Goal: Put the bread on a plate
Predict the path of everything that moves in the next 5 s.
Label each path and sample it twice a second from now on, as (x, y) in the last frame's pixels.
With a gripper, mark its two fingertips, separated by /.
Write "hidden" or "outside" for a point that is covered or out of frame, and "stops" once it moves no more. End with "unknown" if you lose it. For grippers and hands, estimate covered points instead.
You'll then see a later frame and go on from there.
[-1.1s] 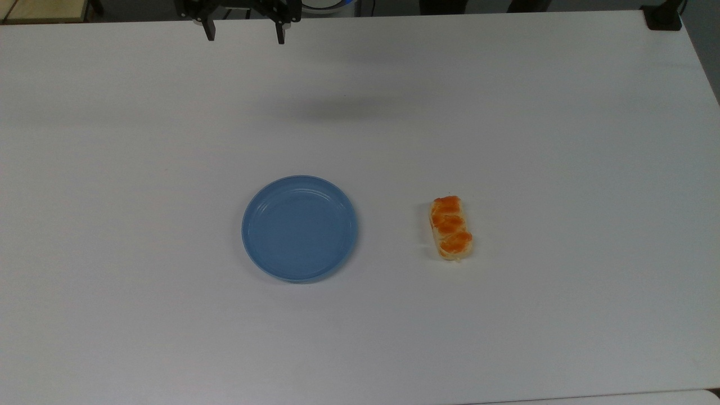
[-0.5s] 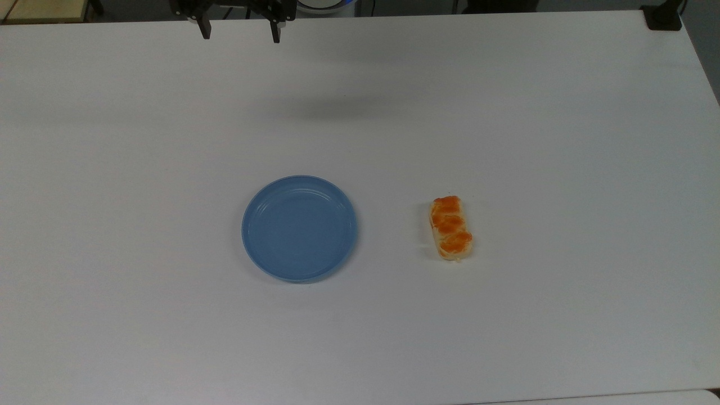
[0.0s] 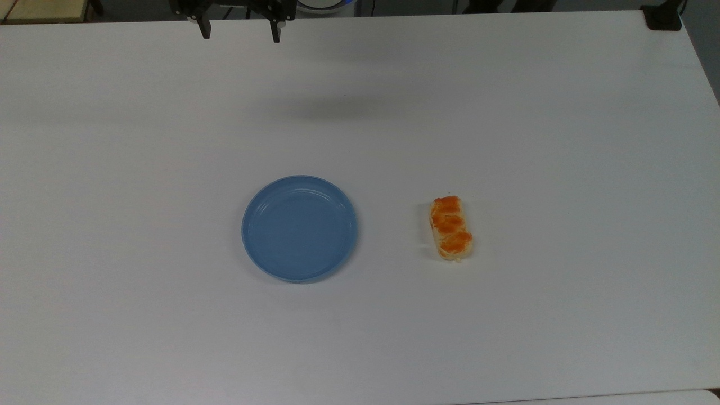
golden-topped bread: (451, 228) (451, 228) (451, 228) (451, 228) (451, 228) (451, 228) (451, 228) (453, 229) (457, 231) (422, 232) (359, 227)
gripper: (212, 36)/(274, 39) (231, 53)/(292, 52) (304, 103)/(362, 96) (376, 146)/(429, 139) (398, 185)/(447, 180) (408, 200)/(458, 197) (430, 220)/(479, 217) (438, 228)/(485, 225) (448, 233)/(467, 232) (416, 234)/(433, 233) (341, 227)/(360, 226)

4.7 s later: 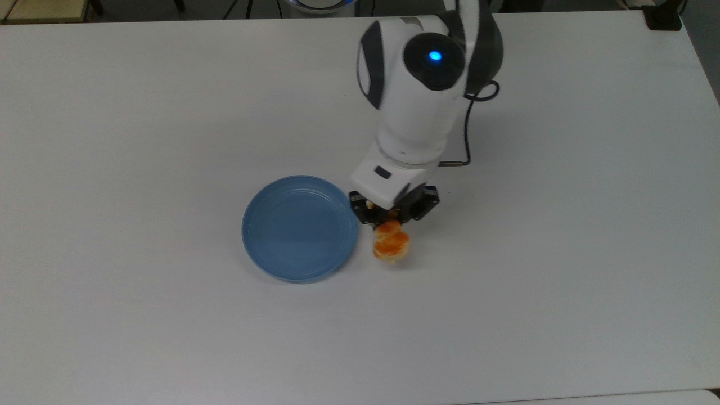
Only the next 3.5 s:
golden-topped bread: (388, 227) (332, 226) (305, 231) stops
gripper: (380, 230)/(398, 229) (321, 227)/(341, 225) (295, 233)/(317, 233) (287, 235)/(320, 234) (274, 232)/(325, 232) (265, 182)/(321, 185) (259, 94)/(320, 94) (265, 64)/(325, 63)

